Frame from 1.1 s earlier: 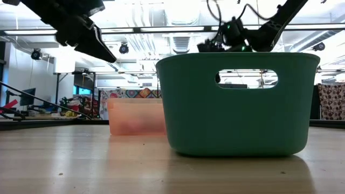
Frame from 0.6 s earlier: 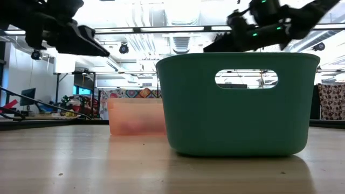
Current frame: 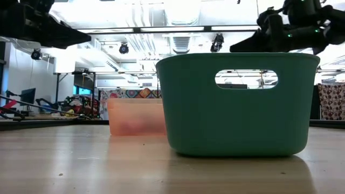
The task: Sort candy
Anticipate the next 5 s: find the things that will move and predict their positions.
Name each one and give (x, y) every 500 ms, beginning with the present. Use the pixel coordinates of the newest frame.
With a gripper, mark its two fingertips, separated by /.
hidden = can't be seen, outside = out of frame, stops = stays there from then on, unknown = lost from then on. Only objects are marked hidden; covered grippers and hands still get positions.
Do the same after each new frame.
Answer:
robot's left gripper: (90, 39)/(88, 38) (84, 39)/(82, 38) (84, 45)/(82, 44) (88, 53)/(86, 51) (88, 56)/(87, 54) (89, 57)/(88, 56) (89, 60)/(88, 59) stops
robot's right gripper: (229, 53)/(229, 54) (234, 52)/(233, 53) (239, 46)/(238, 47) (249, 48)/(248, 48) (249, 52)/(248, 52) (258, 57)/(257, 57) (272, 52)/(271, 52) (274, 59)/(273, 60) (271, 63)/(270, 63) (271, 61)/(270, 62) (271, 59)/(270, 60)

